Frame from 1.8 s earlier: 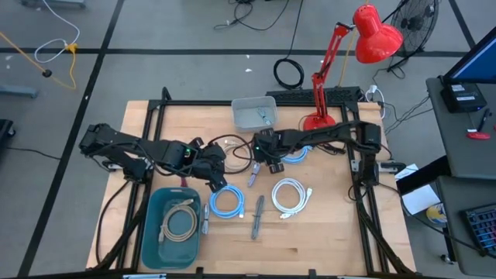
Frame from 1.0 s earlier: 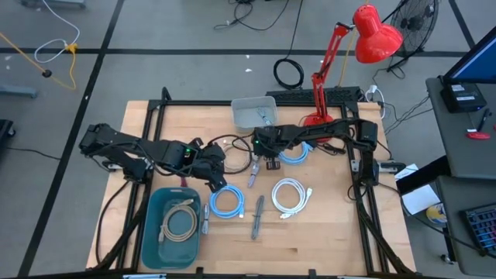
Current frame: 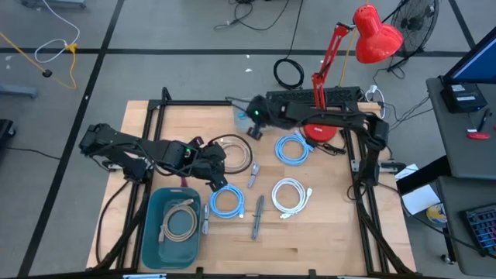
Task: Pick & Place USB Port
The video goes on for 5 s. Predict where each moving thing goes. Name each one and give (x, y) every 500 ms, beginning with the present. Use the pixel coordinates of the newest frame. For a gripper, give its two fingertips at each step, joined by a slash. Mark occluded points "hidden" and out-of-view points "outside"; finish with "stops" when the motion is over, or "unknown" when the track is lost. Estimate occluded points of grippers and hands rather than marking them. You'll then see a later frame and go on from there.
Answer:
robot's right gripper: (253, 114)/(253, 114) (252, 120)/(252, 119) (250, 118)/(254, 113) (248, 136)/(252, 129) (258, 164)/(262, 157) (284, 166)/(288, 158) (292, 161)/(297, 155) (288, 160)/(292, 154) (288, 164)/(292, 158) (288, 169)/(291, 164) (287, 167)/(288, 166)

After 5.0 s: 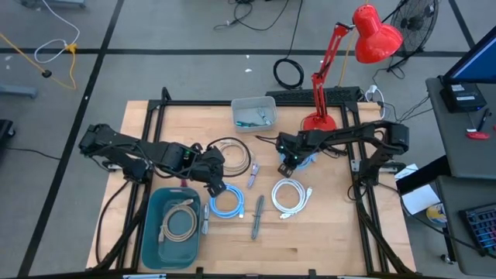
light blue coiled USB cable: (296, 153) (290, 146) (276, 138) (289, 132) (292, 134) (293, 134) (287, 137) (279, 138) (277, 138) (277, 138) (274, 148)
robot's left gripper: (216, 165)/(222, 174) (216, 162)/(223, 171) (211, 153)/(219, 161) (238, 154)/(238, 158) (243, 131)/(233, 134) (263, 132)/(252, 134) (275, 137)/(266, 138) (275, 140)/(265, 140) (273, 144)/(264, 143) (269, 144)/(268, 144) (265, 147)/(263, 147)
robot's right gripper: (287, 167)/(288, 166) (277, 155)/(278, 154) (265, 150)/(265, 149) (306, 147)/(304, 146) (308, 152)/(307, 151) (308, 152)/(306, 151) (304, 154)/(302, 152) (288, 155)/(286, 153) (289, 154)/(287, 153) (289, 154)/(288, 153) (306, 149)/(296, 140)

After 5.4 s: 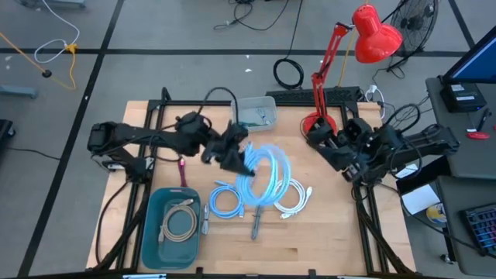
light blue coiled USB cable: (263, 175) (245, 191) (213, 202) (210, 213) (206, 209) (192, 222) (185, 229) (181, 227) (178, 223) stops
robot's left gripper: (252, 175)/(250, 175) (238, 193)/(238, 194) (198, 212)/(199, 212) (203, 220)/(204, 220) (189, 207)/(191, 207) (172, 223)/(174, 223) (174, 232)/(176, 232) (170, 229)/(172, 229) (168, 225)/(170, 225) (164, 225)/(171, 225) (166, 226)/(166, 226)
robot's right gripper: (316, 150)/(306, 137) (318, 154)/(308, 144) (325, 183)/(312, 173) (327, 189)/(314, 179) (320, 189)/(308, 179) stops

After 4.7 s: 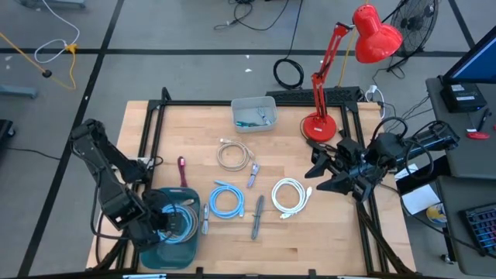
robot's left gripper: (165, 225)/(170, 225) (167, 223)/(167, 223) (206, 185)/(207, 185) (226, 155)/(226, 156) (226, 150)/(226, 150) (238, 164)/(240, 166) (246, 173)/(250, 177) (248, 173)/(252, 178) (249, 172)/(253, 178) (249, 176)/(253, 181) (250, 179)/(250, 180)
robot's right gripper: (317, 187)/(306, 177) (317, 187)/(306, 177) (315, 185)/(304, 175) (303, 177)/(297, 167) (285, 155)/(288, 150) (283, 161)/(289, 157) (294, 165)/(299, 162) (304, 170)/(311, 167) (304, 170)/(311, 167) (304, 170)/(311, 167) (300, 170)/(306, 167)

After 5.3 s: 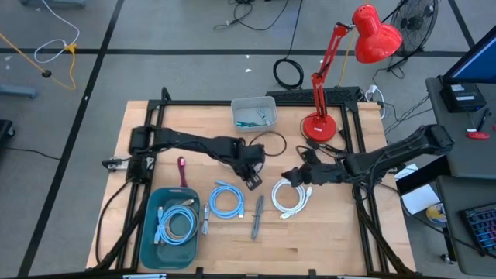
small lavender pen-like tool: (256, 170) (269, 145) (273, 145) (273, 145) (273, 147) (272, 149) (270, 154) (267, 163) (268, 164) (273, 150) (277, 139)
robot's left gripper: (250, 175)/(251, 176) (268, 149)/(268, 150) (271, 151)/(272, 151) (272, 150)/(272, 151) (271, 152)/(272, 153) (271, 154)/(271, 155) (267, 163)/(268, 166) (245, 187)/(246, 190) (241, 184)/(242, 188) (229, 164)/(231, 169) (225, 157)/(227, 162)
robot's right gripper: (281, 174)/(285, 173) (287, 151)/(286, 149) (285, 150)/(285, 148) (280, 150)/(280, 147) (271, 149)/(271, 147) (271, 148)/(271, 146) (271, 148)/(271, 148) (265, 163)/(266, 161) (265, 163)/(266, 161) (271, 147)/(272, 145) (274, 135)/(276, 134)

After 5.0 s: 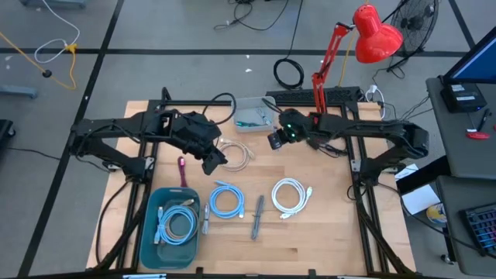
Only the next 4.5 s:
small lavender pen-like tool: (277, 139) hidden hidden (267, 115) stops
robot's left gripper: (225, 157)/(227, 162) (224, 160)/(227, 165) (223, 167)/(225, 172) stops
robot's right gripper: (274, 135)/(276, 134) (262, 114)/(264, 113) (261, 108)/(263, 107) (265, 105)/(267, 104) (267, 106)/(269, 106) (266, 111)/(268, 111) (265, 111)/(271, 109) (256, 107)/(262, 105) (237, 91)/(242, 90) (230, 120)/(230, 115)

